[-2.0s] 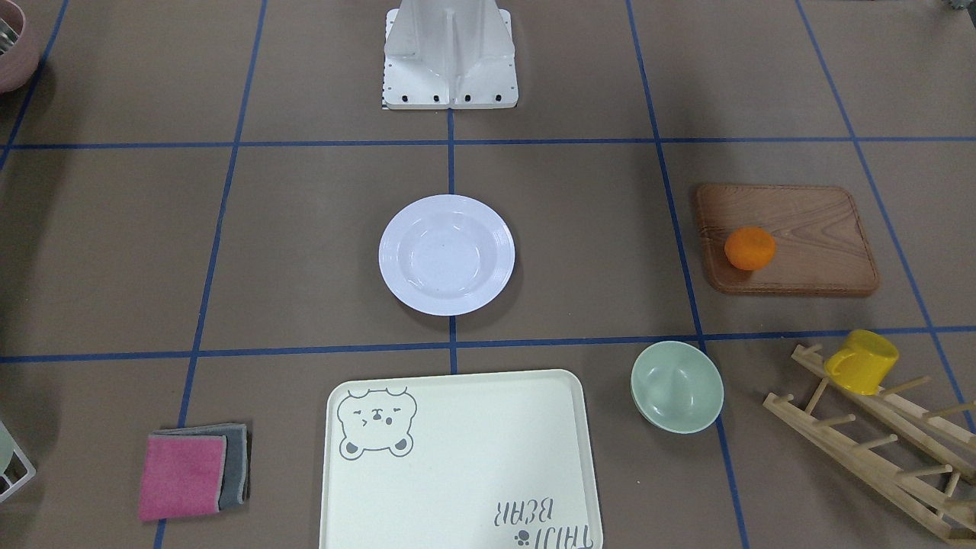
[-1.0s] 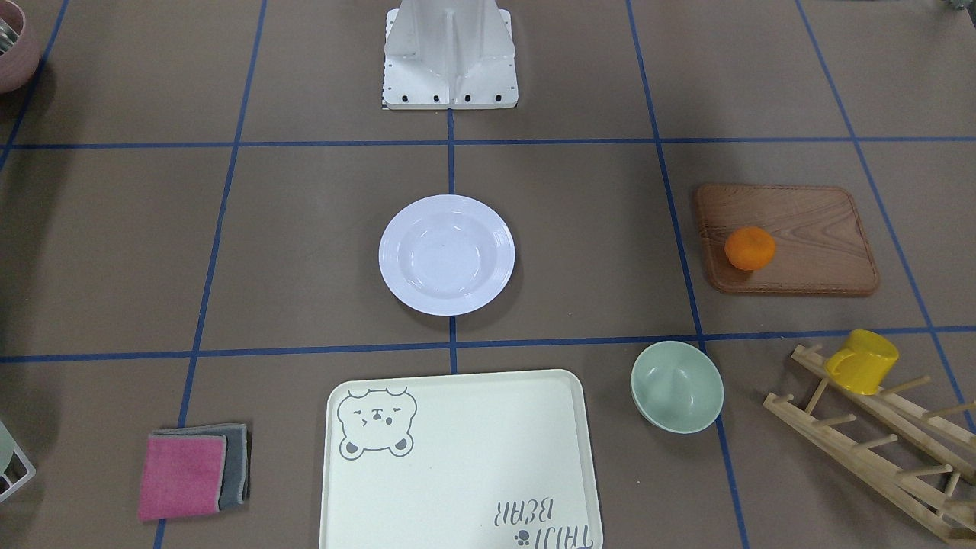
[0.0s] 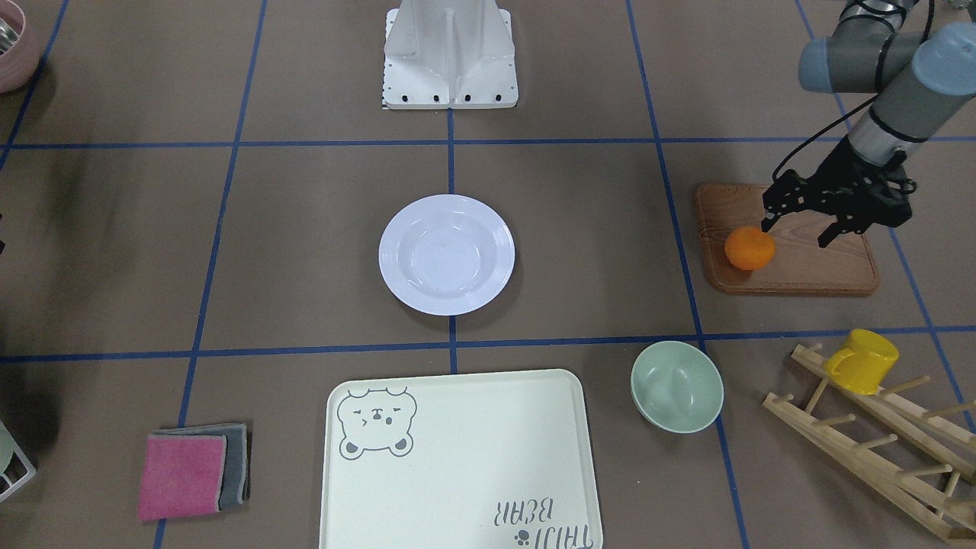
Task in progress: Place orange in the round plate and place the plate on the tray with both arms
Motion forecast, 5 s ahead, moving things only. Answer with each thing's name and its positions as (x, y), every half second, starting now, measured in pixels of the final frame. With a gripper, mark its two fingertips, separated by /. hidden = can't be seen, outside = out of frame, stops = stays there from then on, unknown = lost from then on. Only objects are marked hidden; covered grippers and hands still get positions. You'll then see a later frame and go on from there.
orange: (749, 249) (749, 249) (731, 246) (675, 240) (620, 233) (560, 238) (498, 245) (437, 253) stops
robot's left gripper: (820, 245)/(767, 230) (783, 249)/(731, 237) (777, 251)/(725, 241) (756, 246)/(714, 235) (660, 241)/(615, 234) (531, 229)/(487, 227) (473, 245)/(429, 246) (472, 248)/(420, 248) (607, 235)/(547, 228) (867, 236)/(797, 218) outside
robot's right gripper: (1, 253)/outside (2, 253)/outside (1, 254)/outside (1, 254)/outside (35, 258)/outside (113, 260)/(60, 262) (185, 247)/(137, 247) (239, 231)/(194, 231) (283, 209)/(247, 206) (343, 184)/(320, 184) (359, 185)/(344, 187)

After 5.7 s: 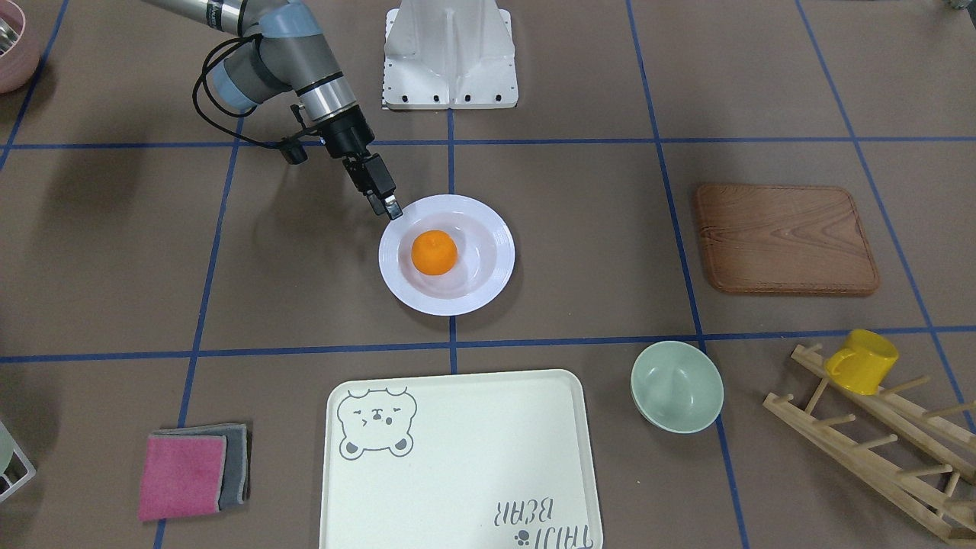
orange: (435, 252) (435, 252) (445, 276) (453, 312) (444, 384) (435, 456) (436, 498) (430, 488) (430, 483) stops
white round plate: (447, 255) (447, 255) (452, 264) (454, 287) (446, 356) (438, 426) (433, 466) stops
robot's right gripper: (396, 216)/(382, 212) (412, 222)/(401, 217) (420, 230)/(413, 226) (415, 235)/(414, 234) (407, 263)/(406, 263) (417, 361)/(417, 360) (415, 406)/(413, 401) (399, 347)/(368, 331) (280, 325)/(224, 308) (68, 316)/outside outside

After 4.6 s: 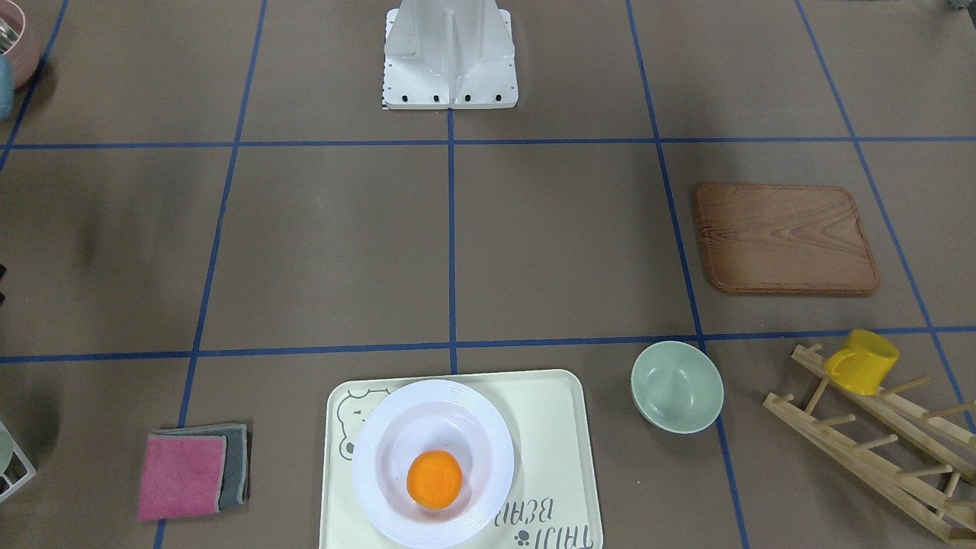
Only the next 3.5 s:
robot's right gripper: (10, 307)/outside outside outside outside stops

